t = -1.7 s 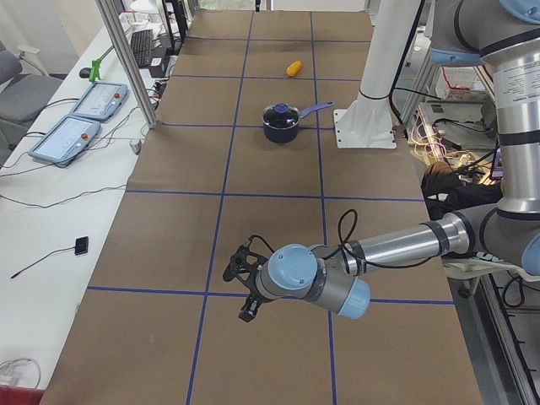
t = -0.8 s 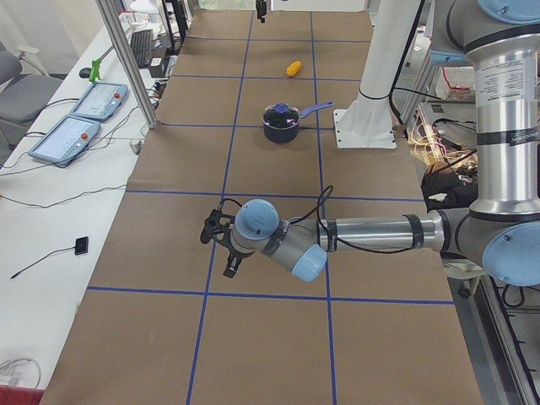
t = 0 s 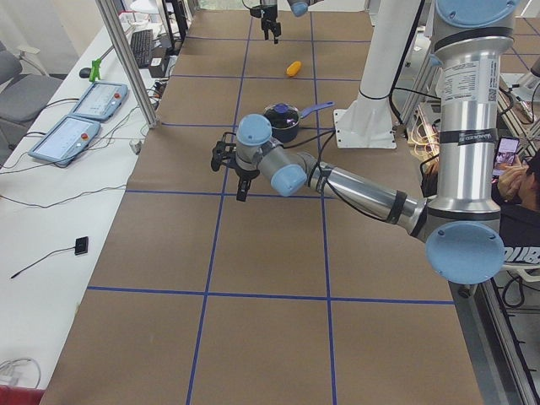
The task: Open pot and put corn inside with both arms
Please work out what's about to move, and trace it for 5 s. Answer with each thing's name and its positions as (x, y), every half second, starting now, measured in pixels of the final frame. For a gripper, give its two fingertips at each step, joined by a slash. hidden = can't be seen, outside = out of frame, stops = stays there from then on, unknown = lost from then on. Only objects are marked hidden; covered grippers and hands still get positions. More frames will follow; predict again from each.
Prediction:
robot's left gripper: (242, 199)/(248, 175) (251, 163)/(255, 142) (262, 140)/(264, 121) (272, 126)/(272, 110) (275, 118)/(275, 102) (274, 114)/(273, 99) (273, 112)/(272, 97) (274, 109)/(273, 94) (278, 112)/(277, 97) (280, 117)/(279, 103) (284, 118)/(284, 105)
robot's right gripper: (276, 45)/(267, 41) (286, 57)/(275, 53) (292, 64)/(280, 60) (294, 67)/(282, 63) (296, 70)/(284, 66) (297, 72)/(286, 68) (295, 73)/(290, 71) (295, 74)/(289, 72) (289, 74)/(284, 72) stops

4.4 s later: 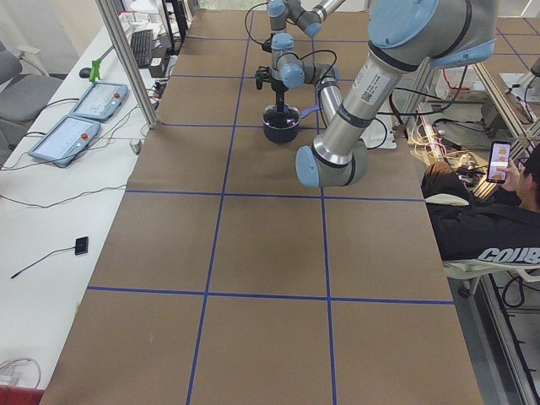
glass pot lid with blue knob: (281, 115) (281, 114) (281, 113) (281, 114) (278, 122) (275, 134) (267, 162) (267, 175) (266, 189) (266, 201) (265, 208)
yellow corn cob: hidden hidden hidden hidden hidden (272, 74) (274, 82) (276, 94) (279, 106) (280, 116) (280, 119)
robot's left gripper: (279, 116)/(279, 102) (283, 118)/(283, 105) (284, 117)/(285, 107) (283, 113)/(284, 104) (282, 117)/(284, 107) (276, 135)/(279, 126) (268, 164)/(273, 154) (266, 187)/(272, 176) (266, 200)/(272, 188) (266, 203)/(272, 191) (267, 207)/(273, 195)
robot's right gripper: (287, 73)/(282, 71) (286, 72)/(281, 70) (286, 72)/(281, 70) (285, 72)/(280, 70) (277, 74)/(272, 72) (273, 77)/(268, 74) (273, 86)/(270, 84) (273, 103)/(269, 99) (273, 114)/(269, 110) (278, 124)/(274, 120) (278, 124)/(272, 117)

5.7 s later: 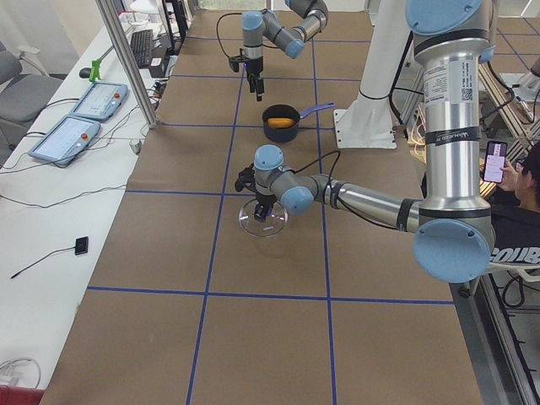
glass pot lid with blue knob: (263, 218) (262, 226) (262, 232) (262, 234) stops
robot's left gripper: (263, 221)/(270, 209) (262, 231)/(269, 219) (262, 236)/(269, 223) (262, 238)/(269, 226) (261, 239)/(268, 227) (259, 240)/(269, 223) (245, 240)/(256, 218) (229, 272)/(244, 247) (229, 305)/(245, 277) (230, 314)/(246, 285) (233, 317)/(248, 287)
robot's right gripper: (258, 101)/(252, 93) (245, 70)/(240, 64) (244, 60)/(240, 55) (244, 59)/(240, 53) (244, 59)/(240, 53) (243, 58)/(240, 52) (240, 46)/(237, 42) (241, 31)/(238, 26) (252, 19)/(249, 14) (258, 17)/(256, 11) (259, 17)/(256, 10)

